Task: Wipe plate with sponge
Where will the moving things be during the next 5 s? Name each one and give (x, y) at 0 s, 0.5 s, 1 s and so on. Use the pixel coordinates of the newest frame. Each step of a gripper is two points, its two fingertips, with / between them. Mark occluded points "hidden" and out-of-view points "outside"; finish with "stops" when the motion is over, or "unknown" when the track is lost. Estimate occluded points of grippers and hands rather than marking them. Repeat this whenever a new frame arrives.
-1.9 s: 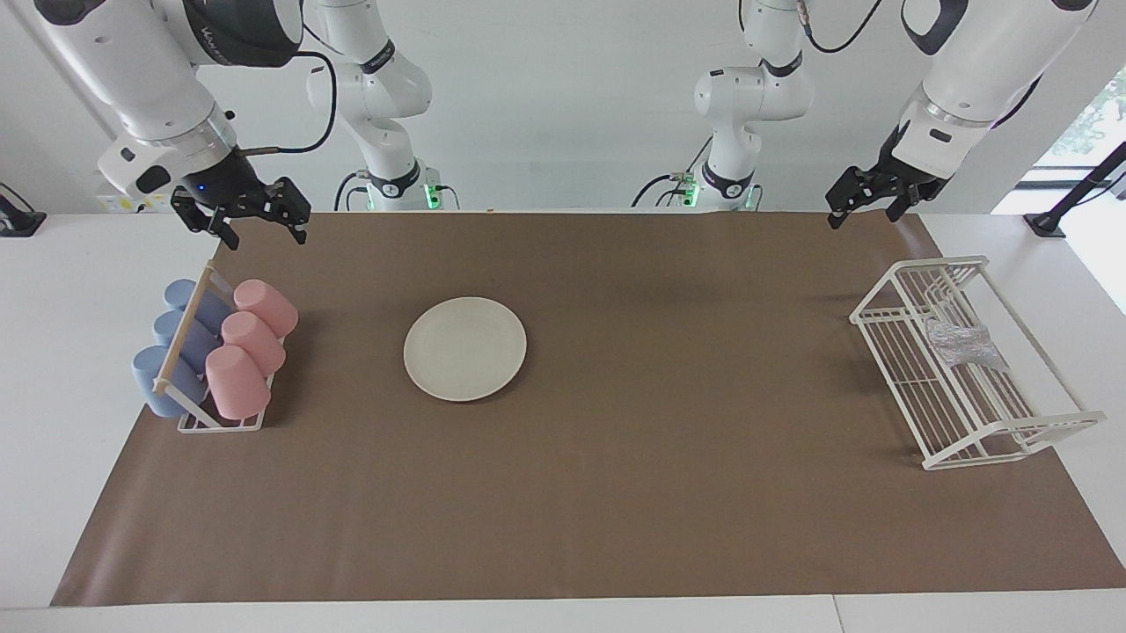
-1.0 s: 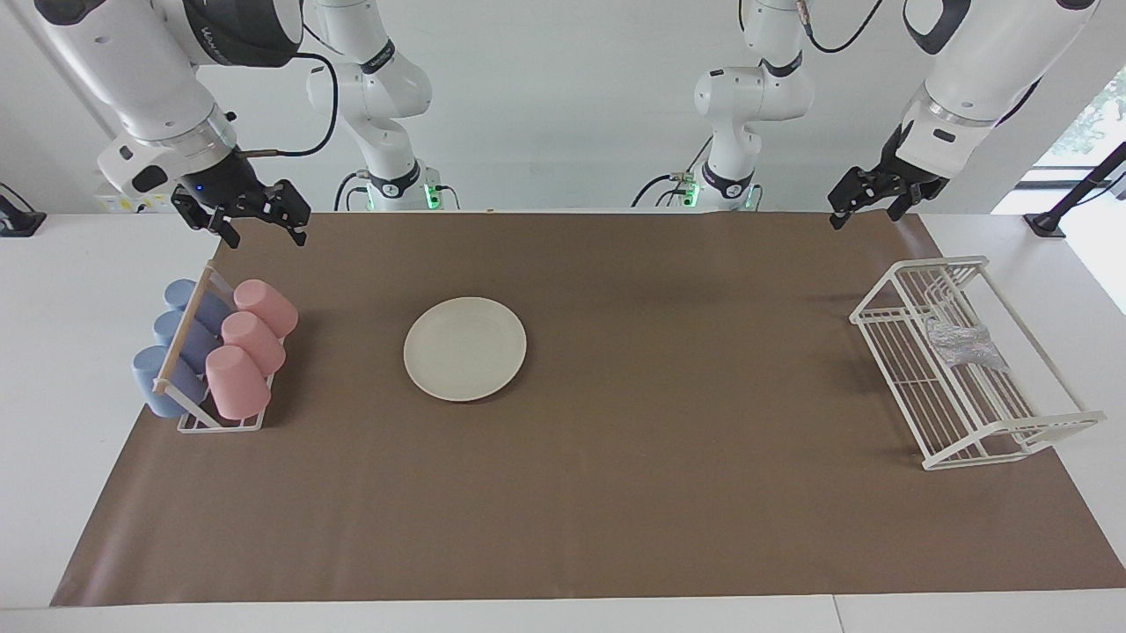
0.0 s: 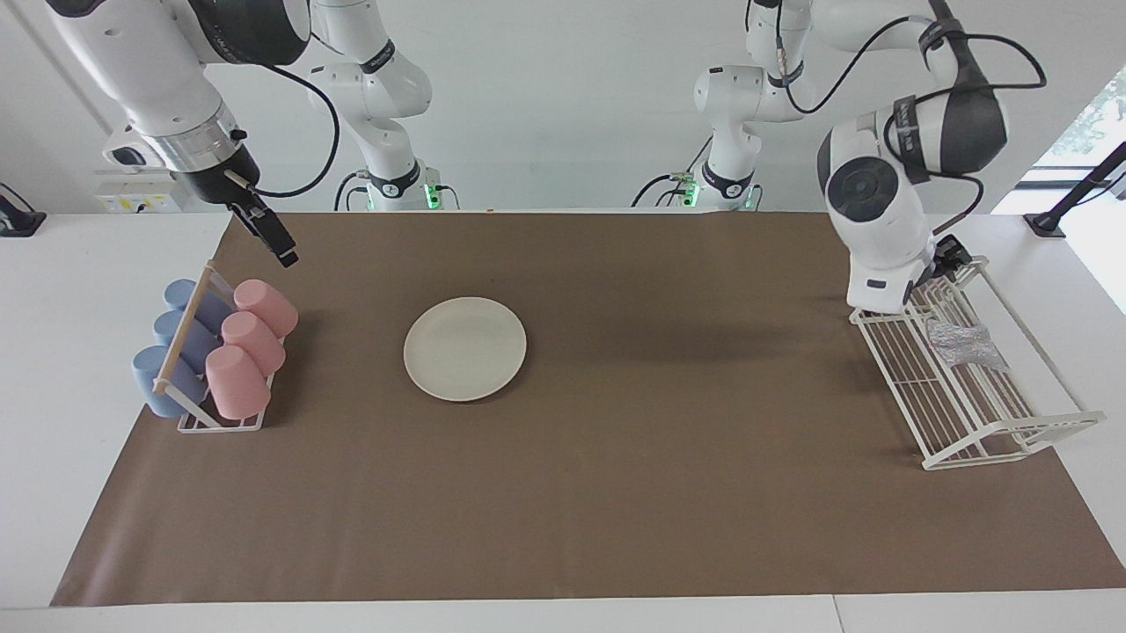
silver mesh sponge: (964, 345) (964, 345) (964, 345) (969, 345) (973, 346) (961, 337) (861, 291) (768, 270) (679, 248) (618, 233) (592, 227)
robot's left gripper: (892, 305)/(950, 274) (912, 353)/(966, 327) (923, 355)/(977, 329) (945, 351)/(961, 343) (951, 349)/(954, 348) (943, 328)/(946, 326) (861, 287)/(863, 286) (793, 264)/(794, 264) (701, 237)/(701, 238) (640, 228)/(640, 229) (611, 220)/(611, 221)
robot's right gripper: (257, 229)/(291, 261) (262, 232)/(285, 269) (295, 224)/(294, 269) (351, 215)/(348, 261) (401, 205)/(396, 251) (460, 200)/(456, 242) (497, 210)/(498, 252) (496, 218)/(496, 261) (497, 217)/(497, 260) (519, 205)/(527, 246) (551, 184)/(566, 222)

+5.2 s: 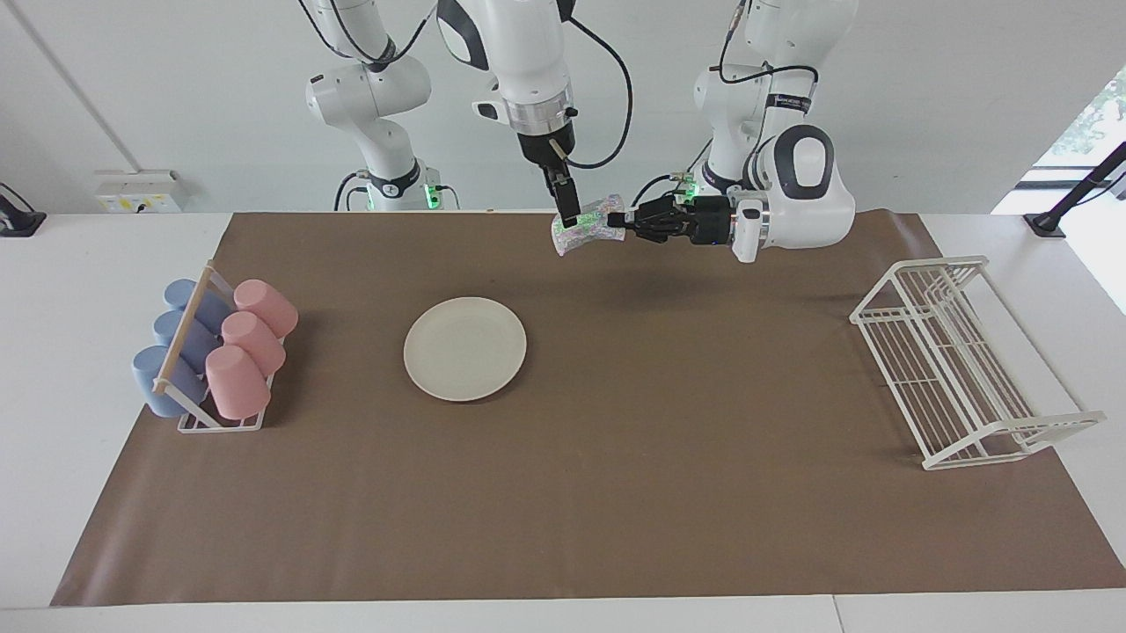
silver mesh sponge: (588, 225) (588, 225) (588, 225) (588, 225) (587, 225) (563, 242) (519, 285) (480, 328) (466, 338) stops
robot's left gripper: (612, 220)/(611, 221) (612, 220)/(611, 222) (612, 220)/(611, 222) (611, 220)/(611, 222) (609, 219)/(609, 220) (612, 212)/(612, 228) (653, 225)/(669, 244) (714, 227)/(750, 238) (789, 209)/(841, 209) (811, 206)/(866, 202) (811, 206)/(867, 202)
robot's right gripper: (554, 188)/(570, 225) (562, 196)/(577, 233) (569, 201)/(584, 238) (574, 214)/(581, 239) (578, 226)/(580, 232) (567, 236)/(567, 240) (486, 299)/(486, 303) (474, 330)/(473, 334) (452, 339)/(452, 342) (455, 340)/(454, 344) (469, 346)/(469, 349)

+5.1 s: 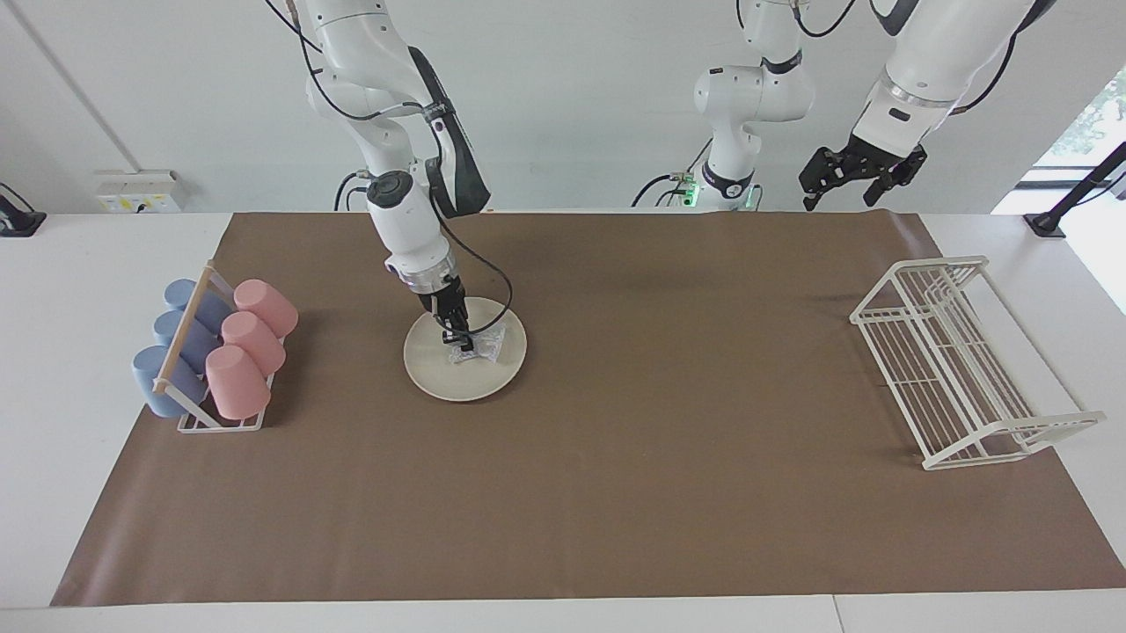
silver mesh sponge: (475, 343) (441, 356) (461, 353) (484, 348) (460, 355) (438, 362) (439, 362) (491, 345) (499, 338) (504, 323) (553, 273)
robot's left gripper: (812, 205)/(867, 201) (812, 205)/(867, 201) (811, 205)/(867, 201) (811, 205)/(866, 201) (811, 205)/(866, 201) (810, 205)/(866, 201) (810, 205)/(865, 201) (810, 205)/(865, 201) (810, 205)/(865, 201) (801, 201)/(853, 200) (750, 205)/(783, 219)
robot's right gripper: (468, 346)/(468, 349) (436, 356)/(435, 360) (422, 359)/(422, 363) (473, 350)/(473, 354) (492, 345)/(492, 348) (435, 363)/(434, 367) (432, 363)/(432, 367) (490, 344)/(489, 347) (490, 342)/(490, 346) (493, 324)/(492, 328) (543, 270)/(543, 274)

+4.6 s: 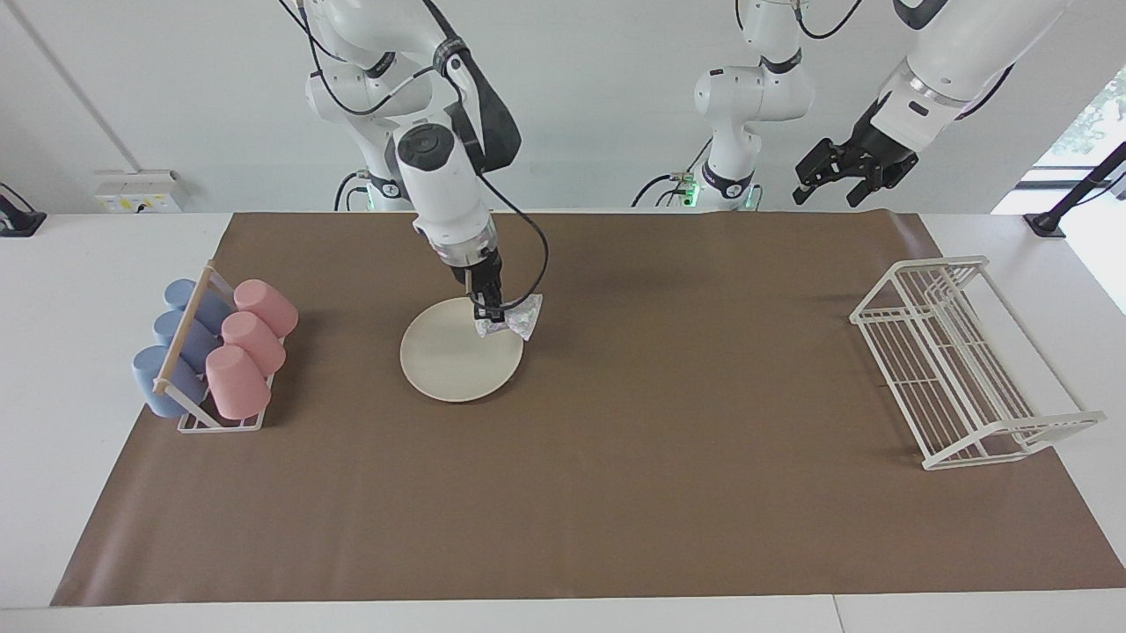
silver mesh sponge: (509, 318) (556, 270) (576, 266) (581, 267) (582, 272) (580, 275) (578, 277) (601, 283) (671, 281) (760, 273) (858, 268)
robot's left gripper: (800, 199)/(850, 201) (742, 208)/(771, 223) (680, 216)/(690, 245) (619, 247)/(627, 275) (610, 242)/(614, 271) (596, 254)/(598, 263) (595, 259)/(595, 262) (606, 264)/(607, 266) (678, 258)/(680, 259) (759, 254)/(763, 254) (853, 244)/(858, 243)
robot's right gripper: (498, 319)/(497, 323) (548, 265)/(548, 269) (566, 263)/(566, 267) (571, 264)/(571, 268) (572, 269)/(572, 273) (571, 270)/(571, 275) (567, 271)/(567, 279) (510, 243)/(512, 288) (393, 207)/(407, 253) (296, 209)/(341, 237) (270, 224)/(330, 223)

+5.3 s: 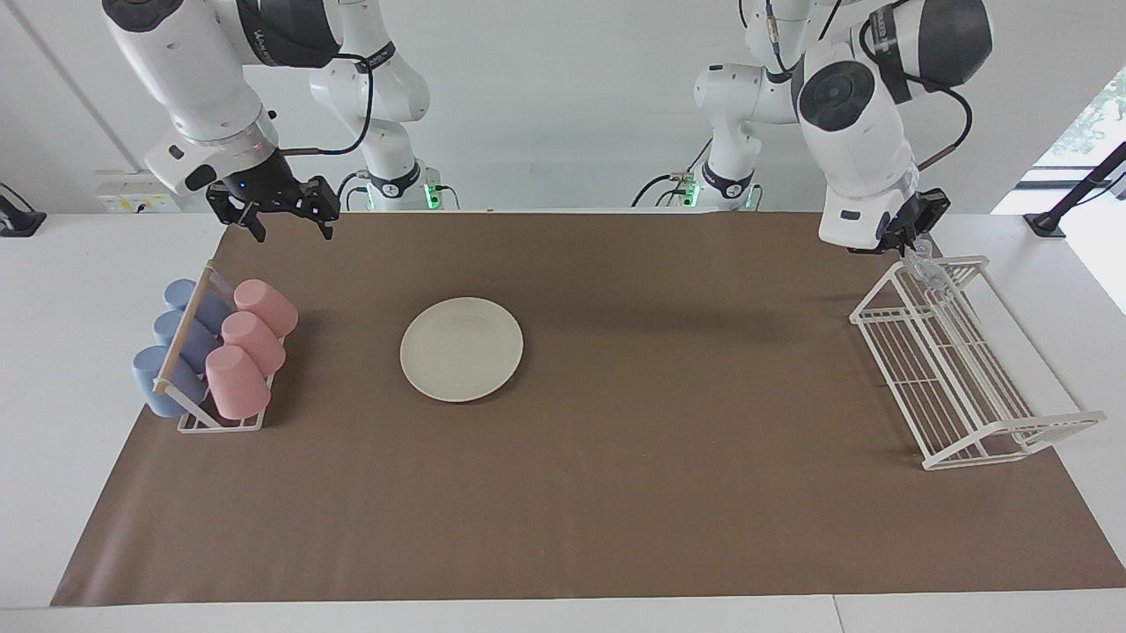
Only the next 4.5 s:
silver mesh sponge: (925, 269) (959, 317) (960, 340) (954, 348) stops
robot's left gripper: (906, 251)/(911, 249) (937, 310)/(942, 308) (939, 332)/(943, 330) (928, 340)/(932, 338) (922, 343)/(944, 335) (913, 342)/(972, 323) (899, 321)/(965, 304) (883, 273)/(939, 259) (845, 231)/(898, 221) (849, 226)/(902, 217)
robot's right gripper: (265, 237)/(328, 235) (283, 239)/(346, 235) (273, 247)/(335, 243) (249, 250)/(312, 244) (229, 247)/(296, 241) (229, 242)/(296, 237) (219, 242)/(285, 238) (224, 243)/(290, 238) stops

